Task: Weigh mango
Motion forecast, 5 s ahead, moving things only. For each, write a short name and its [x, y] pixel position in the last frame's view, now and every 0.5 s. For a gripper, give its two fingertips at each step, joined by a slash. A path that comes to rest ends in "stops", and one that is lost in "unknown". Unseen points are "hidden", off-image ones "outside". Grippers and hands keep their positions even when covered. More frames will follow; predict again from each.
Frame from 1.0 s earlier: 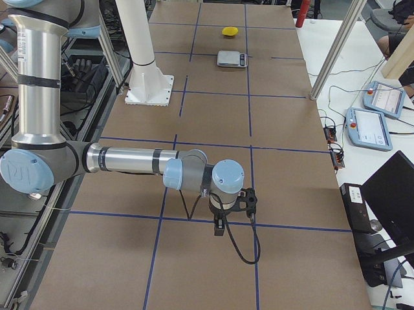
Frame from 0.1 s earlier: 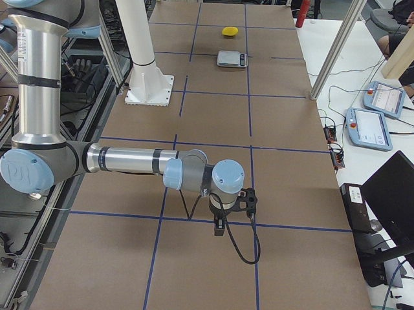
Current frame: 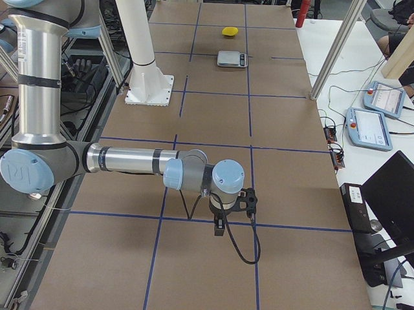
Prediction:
yellow mango: [230, 31] [230, 31] [230, 31] [230, 31] [230, 31] [230, 27] [233, 31] [234, 39] [231, 48] [230, 52] [230, 52]
right gripper: outside outside [232, 30]/[233, 25] [228, 34]/[230, 30] [227, 35]/[229, 30] [228, 31]/[229, 26] [231, 35]/[232, 30] [232, 43]/[234, 37] [229, 51]/[231, 46] [231, 47]/[233, 42] [240, 27]/[241, 22]

